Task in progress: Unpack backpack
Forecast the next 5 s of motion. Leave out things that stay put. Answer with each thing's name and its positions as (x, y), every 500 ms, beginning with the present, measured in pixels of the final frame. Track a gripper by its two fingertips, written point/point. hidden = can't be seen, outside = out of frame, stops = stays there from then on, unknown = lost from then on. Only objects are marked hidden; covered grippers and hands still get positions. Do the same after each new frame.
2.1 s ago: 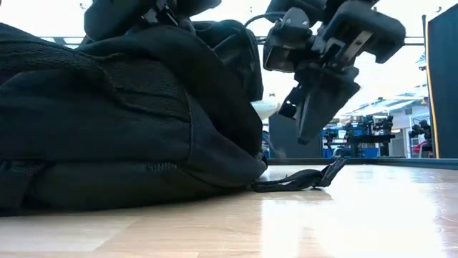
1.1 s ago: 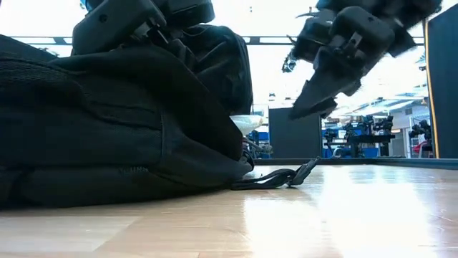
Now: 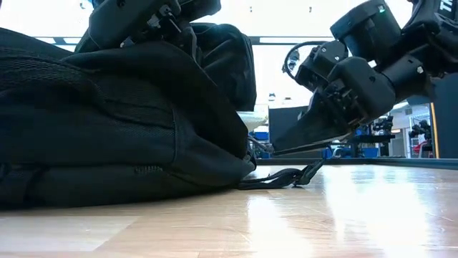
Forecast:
black backpack: (119, 118) (119, 118) (119, 118) (116, 120) (122, 119) (139, 116) (150, 113) (151, 113) (150, 115) stops
robot's left gripper: (219, 111)/(218, 111) (219, 111)/(218, 111) (219, 111)/(218, 111) (219, 111)/(218, 111) (188, 131)/(187, 132) (217, 118)/(220, 118) (230, 13)/(231, 5) (275, 25)/(278, 20) (275, 63)/(281, 59) outside (279, 85)/(281, 87)
robot's right gripper: (275, 148)/(272, 153) (263, 137)/(260, 143) (259, 151)/(257, 155) (255, 161)/(254, 161) (267, 108)/(267, 108) (283, 49)/(283, 49) (280, 61)/(280, 61) (280, 64)/(280, 64) (284, 62)/(284, 62) (285, 72)/(285, 72) (283, 72)/(283, 72)

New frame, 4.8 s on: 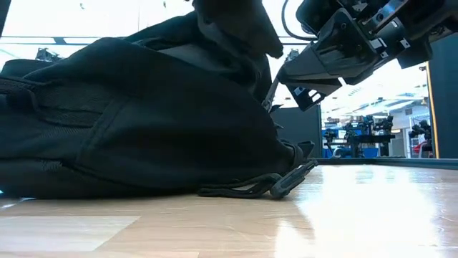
black backpack: (149, 116) (149, 118) (152, 118) (154, 117) (157, 115) (159, 112) stops
robot's left gripper: (279, 59)/(279, 57) (279, 89)/(282, 93) (288, 91)/(293, 95) (292, 82)/(292, 82) (291, 78)/(291, 78) (311, 38)/(311, 38) (340, 44)/(341, 44) (328, 57)/(329, 63) outside (343, 85)/(339, 103) (315, 115)/(309, 130)
robot's right gripper: (284, 74)/(284, 74) (283, 70)/(283, 70) (283, 67)/(283, 67) (301, 52)/(297, 55) (325, 59)/(291, 73) (301, 111)/(285, 108) (302, 112)/(287, 109) (309, 135)/(295, 128) (305, 138)/(294, 132) stops

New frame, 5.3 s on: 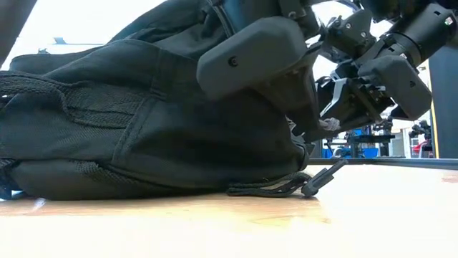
black backpack: (160, 110) (160, 110) (160, 110) (160, 110) (160, 110) (160, 109) (157, 108) (157, 108) (157, 108) (187, 113) (216, 118)
robot's left gripper: (311, 126)/(311, 127) (301, 70)/(301, 70) (313, 42)/(313, 42) (329, 100)/(326, 107) (310, 126)/(302, 144) (305, 137)/(305, 137) (300, 89)/(300, 89) (311, 41)/(311, 41) (315, 36)/(315, 36) outside (236, 25)/(236, 25)
robot's right gripper: (303, 139)/(294, 133) (311, 133)/(298, 125) (304, 150)/(285, 136) (295, 147)/(279, 135) (297, 152)/(282, 140) (298, 160)/(286, 147) (299, 159)/(287, 145) (288, 119)/(272, 109) (264, 134)/(257, 127) (302, 145)/(302, 144) (273, 114)/(273, 114)

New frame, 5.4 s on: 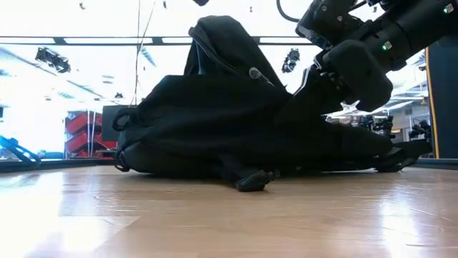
black backpack: (240, 122) (240, 122) (240, 123) (240, 123) (239, 123) (240, 124) (240, 125) (241, 125) (242, 125) (243, 125) (252, 125)
robot's left gripper: outside (281, 60)/(281, 60) (273, 67)/(280, 58) (238, 98)/(256, 79) (247, 104)/(266, 87) (242, 76)/(258, 55) (253, 92)/(267, 71) (246, 118)/(261, 99) (256, 97)/(270, 76) (264, 89)/(264, 88) (238, 103)/(238, 103)
robot's right gripper: (273, 119)/(273, 119) (275, 121)/(275, 121) (274, 120)/(274, 120) (272, 120)/(272, 120) (272, 119)/(272, 119) (272, 120)/(272, 120) (274, 122)/(274, 122) (273, 121)/(273, 121) (273, 122)/(273, 122) (273, 123)/(273, 123) (303, 155)/(303, 155)

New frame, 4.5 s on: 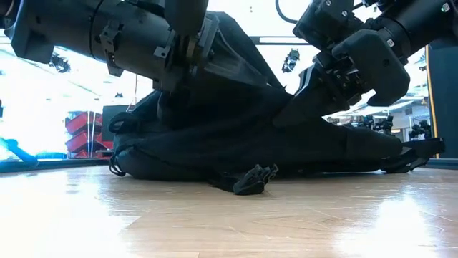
black backpack: (243, 125) (252, 125) (270, 124) (272, 123) (271, 123) (272, 123) (272, 123) (273, 125) (276, 130) (290, 133) (306, 128)
robot's left gripper: (264, 89)/(264, 88) (238, 103)/(238, 103) (202, 75)/(202, 75) (183, 54)/(183, 54) (191, 51)/(191, 51) (192, 48)/(192, 48) (195, 45)/(195, 45) (200, 32)/(200, 32) (197, 42)/(197, 42) (172, 62)/(172, 62) (166, 80)/(166, 80)
robot's right gripper: (273, 123)/(273, 123) (303, 155)/(303, 155) (364, 187)/(364, 187) (376, 191)/(374, 190) (380, 101)/(361, 105) outside outside (212, 113)/(234, 76) (236, 114)/(236, 113) (325, 163)/(325, 163) (357, 195)/(356, 194)

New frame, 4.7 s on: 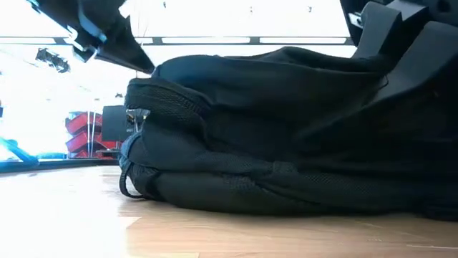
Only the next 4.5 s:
black backpack: (297, 135) (311, 123) (302, 116) (302, 110) (278, 109) (285, 111) (296, 110) (299, 112) (300, 118) (326, 122)
robot's left gripper: (155, 71)/(155, 71) (176, 74)/(176, 74) (175, 76)/(175, 76) (175, 77)/(175, 77) (185, 71)/(185, 71) (201, 62)/(201, 62) (224, 26)/(224, 26) (237, 18)/(237, 18) (248, 20)/(248, 20) (224, 68)/(224, 68)
robot's right gripper: (370, 213)/(370, 213) (395, 143)/(378, 130) outside outside (382, 146)/(382, 145) (337, 78)/(337, 77) outside (281, 33)/(278, 21) (269, 78)/(265, 70) (342, 97)/(342, 97)

